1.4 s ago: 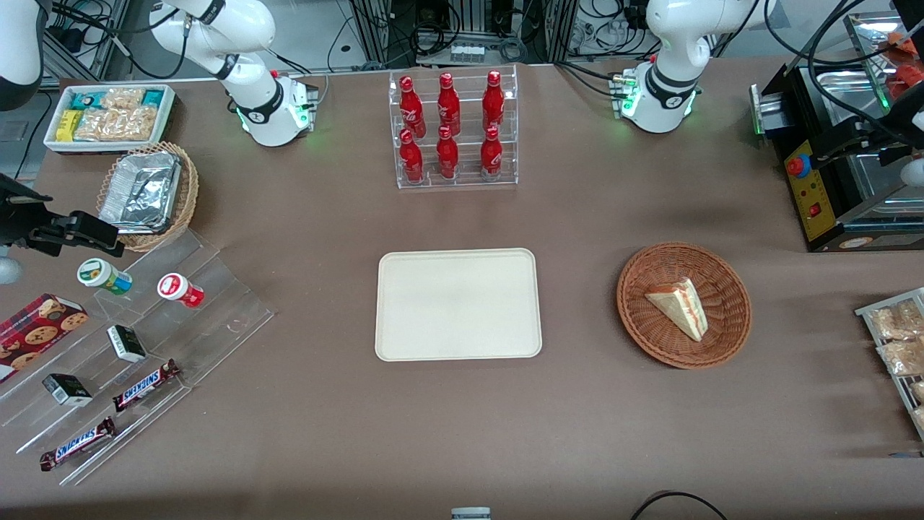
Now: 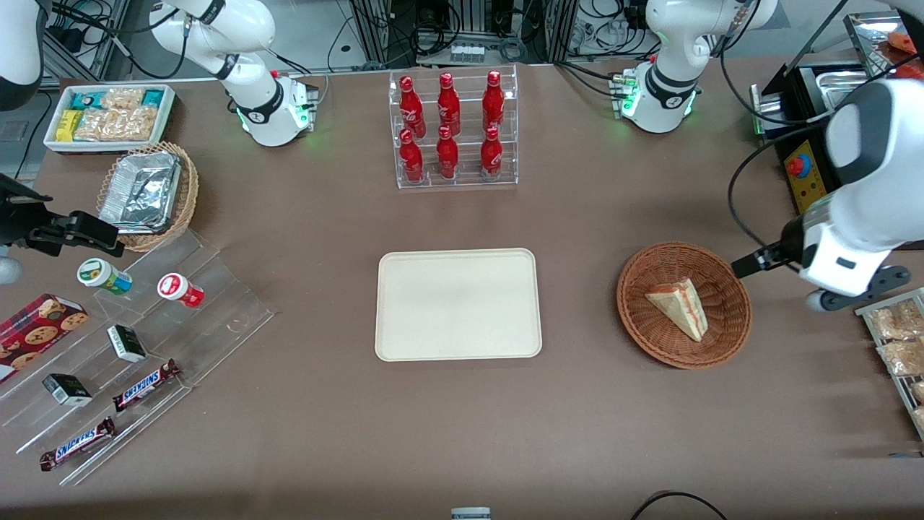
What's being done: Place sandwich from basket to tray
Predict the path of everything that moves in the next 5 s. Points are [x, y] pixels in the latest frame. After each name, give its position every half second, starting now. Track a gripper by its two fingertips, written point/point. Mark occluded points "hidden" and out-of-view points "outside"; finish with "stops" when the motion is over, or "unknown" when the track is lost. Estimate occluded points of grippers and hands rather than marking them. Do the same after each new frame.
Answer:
triangular sandwich: [680, 308] [680, 308] [680, 308] [680, 308] [681, 312] [681, 301] [625, 290] [533, 302] [483, 309] [467, 309] [461, 307]
gripper: [738, 271]/[784, 253] [707, 296]/[744, 273] [680, 303]/[710, 280] [669, 301]/[697, 279] [675, 302]/[685, 293] [694, 286]/[700, 283] [620, 266]/[627, 263] [523, 271]/[530, 269] [476, 285]/[483, 285] [458, 286]/[464, 285] [455, 288]/[461, 288]

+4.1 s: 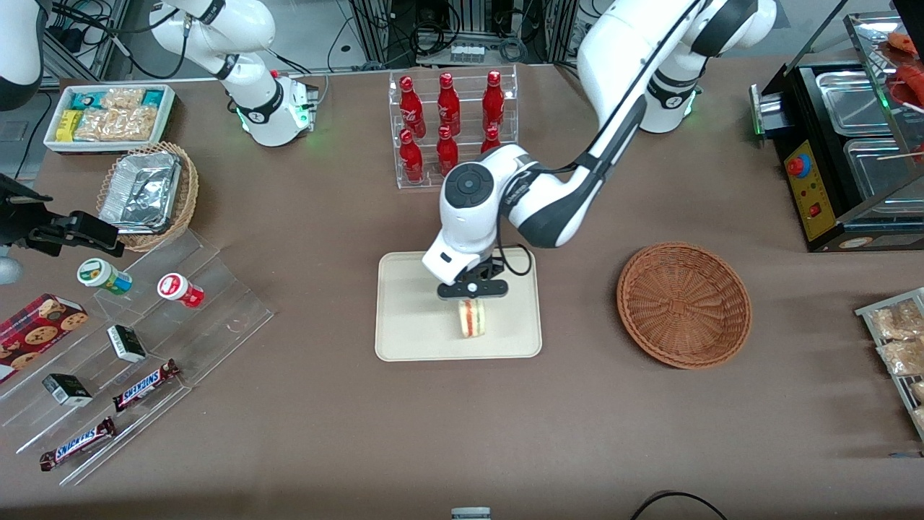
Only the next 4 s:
gripper: [467, 285]/[473, 285] [456, 285]/[462, 285] [456, 289]/[462, 289] [440, 290]/[471, 290] [452, 283]/[496, 276] [521, 260]/[570, 241] [641, 219]/[698, 198] [748, 199]/[810, 186] [796, 182]/[857, 177]

